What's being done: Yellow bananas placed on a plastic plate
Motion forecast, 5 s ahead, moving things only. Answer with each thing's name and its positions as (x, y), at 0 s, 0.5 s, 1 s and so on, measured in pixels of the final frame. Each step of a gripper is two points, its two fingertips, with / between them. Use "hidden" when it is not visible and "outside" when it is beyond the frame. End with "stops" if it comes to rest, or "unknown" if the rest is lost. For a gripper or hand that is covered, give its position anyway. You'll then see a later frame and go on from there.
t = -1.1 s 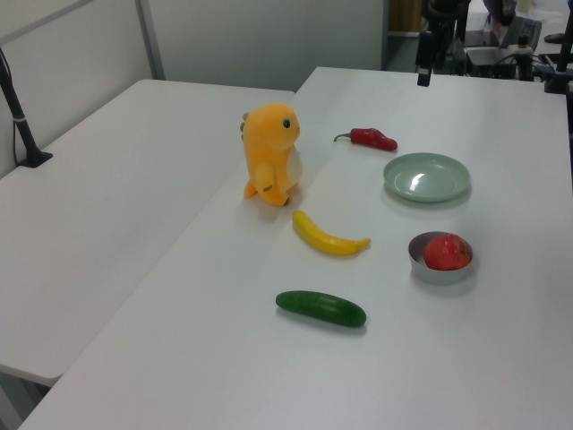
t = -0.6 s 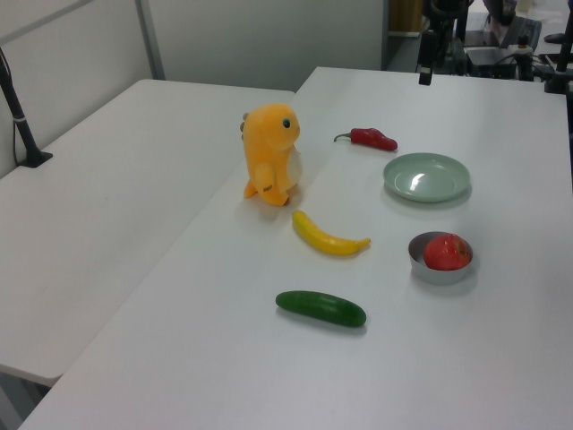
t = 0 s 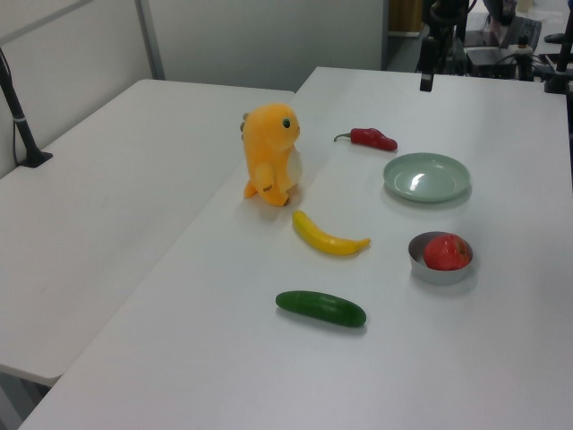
yellow banana: (326, 239) (326, 239) (326, 239) (326, 239) (326, 239) (328, 239) (337, 214) (348, 182) (414, 144) (430, 152) (429, 168)
gripper: (438, 75)/(425, 91) (405, 116)/(387, 131) (369, 166)/(341, 179) (346, 209)/(317, 224) (339, 234)/(312, 252) (331, 241)/(317, 251) (326, 238)/(317, 244) (349, 188)/(342, 195) (417, 150)/(415, 158) (434, 157)/(432, 165) (435, 158)/(430, 172)

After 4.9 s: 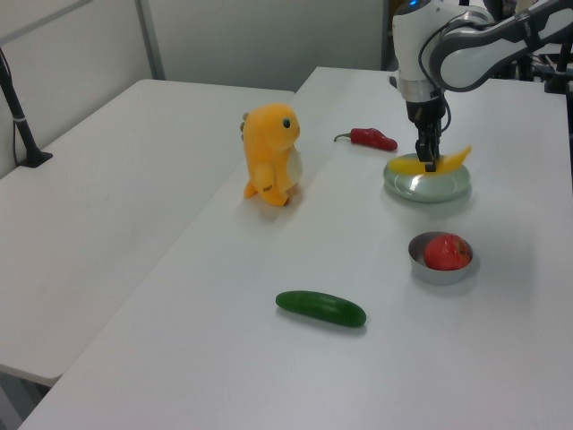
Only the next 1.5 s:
yellow banana: (430, 165) (428, 182) stops
gripper: (435, 161)/(431, 172) (434, 145)/(425, 168) (416, 96)/(398, 112) (412, 77)/(393, 90)

